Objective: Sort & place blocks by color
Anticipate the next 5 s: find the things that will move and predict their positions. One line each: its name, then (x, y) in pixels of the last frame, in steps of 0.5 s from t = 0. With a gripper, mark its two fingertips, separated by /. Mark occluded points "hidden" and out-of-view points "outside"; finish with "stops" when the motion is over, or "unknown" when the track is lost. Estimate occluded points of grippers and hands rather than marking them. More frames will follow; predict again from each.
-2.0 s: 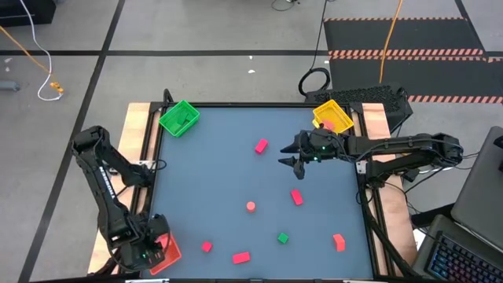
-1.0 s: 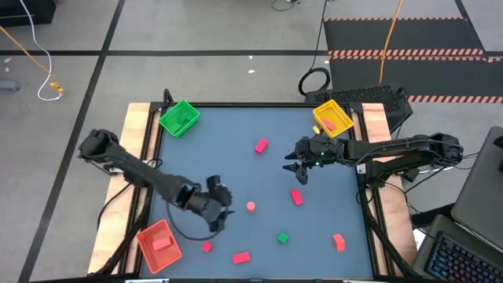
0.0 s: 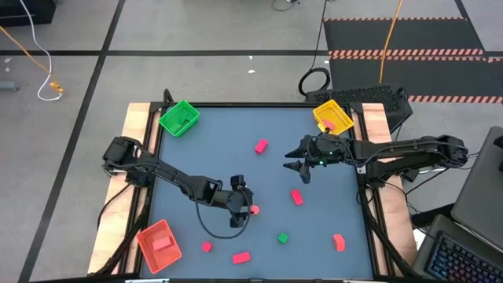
orange cylinder block: (254, 209) (252, 207) hidden hidden hidden hidden (169, 241) (164, 250) (167, 255) stops
robot's left gripper: (253, 193)/(253, 211) (257, 198)/(257, 215) (256, 197)/(256, 214) (254, 200)/(254, 207) (233, 198)/(234, 204) (193, 221)/(195, 228) (159, 245)/(162, 251) (155, 241)/(163, 260) (178, 218)/(183, 235) (225, 184)/(228, 197) (242, 154)/(246, 166)
robot's right gripper: (284, 165)/(285, 157) (284, 165)/(285, 157) (284, 165)/(286, 157) (284, 165)/(286, 157) (290, 164)/(291, 156) (293, 171)/(292, 162) (291, 172)/(291, 163) (291, 172)/(291, 163) (288, 173)/(289, 164) (288, 181)/(288, 173) (290, 181)/(292, 172)

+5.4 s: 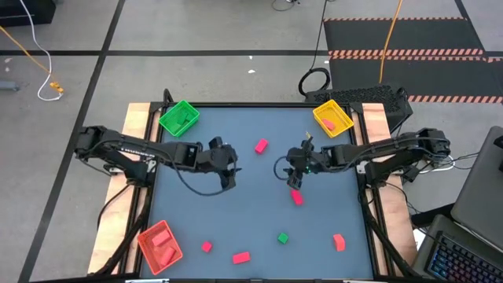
robot's left gripper: (237, 157)/(241, 169) (234, 165)/(238, 177) (241, 154)/(245, 166) (239, 142)/(245, 152) (239, 128)/(246, 138) (239, 125)/(245, 134) (241, 126)/(247, 136) (242, 131)/(248, 141) stops
robot's right gripper: (284, 171)/(288, 162) (284, 170)/(287, 161) (285, 159)/(290, 151) (283, 149)/(289, 141) (289, 138)/(295, 131) (291, 135)/(298, 128) (308, 121)/(316, 115) (323, 117)/(331, 113) (327, 125)/(334, 121) (328, 128)/(335, 124) (327, 129)/(334, 125)

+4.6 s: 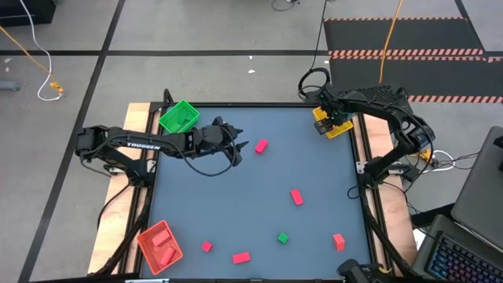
orange block: hidden hidden hidden hidden (329, 126) hidden hidden hidden (322, 112) (300, 124) (279, 147)
robot's left gripper: (242, 131)/(248, 142) (242, 131)/(248, 142) (242, 131)/(248, 142) (243, 132)/(248, 142) (243, 133)/(249, 144) (243, 134)/(248, 145) (243, 134)/(248, 145) (243, 134)/(248, 145) (243, 134)/(248, 145) (252, 142)/(255, 154) (258, 150)/(259, 163)
robot's right gripper: (328, 127)/(336, 123) (326, 129)/(333, 125) (328, 131)/(333, 128) (330, 128)/(333, 126) (332, 120)/(333, 120) (328, 128)/(337, 123) (328, 131)/(334, 128) (329, 129)/(334, 127) (328, 119)/(333, 117) (300, 132)/(303, 128) (280, 154)/(281, 148)

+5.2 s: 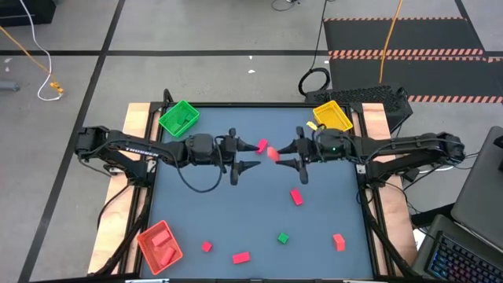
orange block: (273, 154) (269, 157) (266, 159) (243, 179) (215, 203) (188, 226) (172, 239) (164, 247) stops
robot's left gripper: (259, 149)/(260, 162) (267, 152)/(268, 167) (268, 151)/(269, 167) (267, 155)/(268, 162) (254, 172)/(254, 179) (202, 219)/(202, 224) (166, 249)/(168, 255) (159, 237)/(166, 254) (197, 199)/(202, 213) (234, 152)/(239, 163) (245, 132)/(251, 141)
robot's right gripper: (276, 161)/(276, 154) (268, 165)/(268, 158) (268, 166)/(268, 160) (269, 167)/(268, 160) (271, 170)/(271, 160) (281, 170)/(280, 161) (281, 170)/(281, 160) (281, 170)/(281, 161) (278, 153)/(282, 145) (276, 151)/(281, 144) (272, 152)/(276, 145)

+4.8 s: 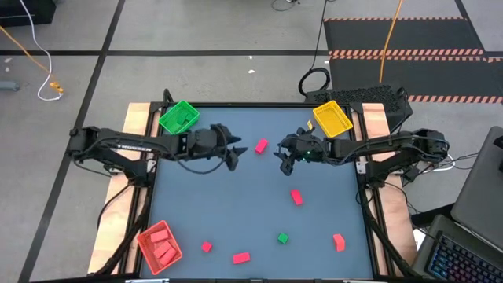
robot's left gripper: (241, 140)/(247, 149) (247, 127)/(252, 137) (244, 124)/(247, 134) (229, 114)/(233, 126) stops
robot's right gripper: (274, 153)/(277, 145) (272, 148)/(277, 142) (261, 150)/(265, 143) (260, 154)/(264, 145) (261, 156)/(261, 139) (255, 149)/(261, 134) (255, 153)/(262, 140) (258, 153)/(264, 142) (277, 135)/(285, 124) (318, 116)/(330, 109) (328, 119)/(343, 113)

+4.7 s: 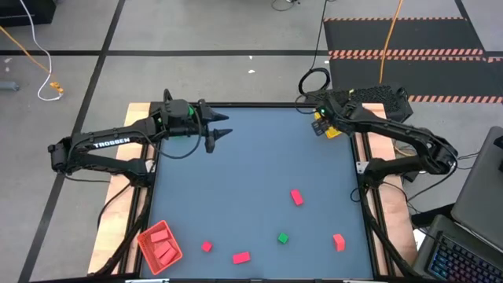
red rectangular block: (296, 197) (296, 197) (296, 197) (296, 197) (296, 197) hidden hidden hidden (299, 144) hidden hidden
robot's right gripper: (324, 119)/(336, 113) (327, 118)/(343, 112) (307, 126)/(320, 119) (291, 173)/(301, 163) (292, 197)/(303, 187) (291, 201)/(303, 191) (295, 196)/(302, 190) (295, 186)/(299, 182) (311, 126)/(317, 123) (326, 118)/(332, 117) (323, 119)/(335, 115)

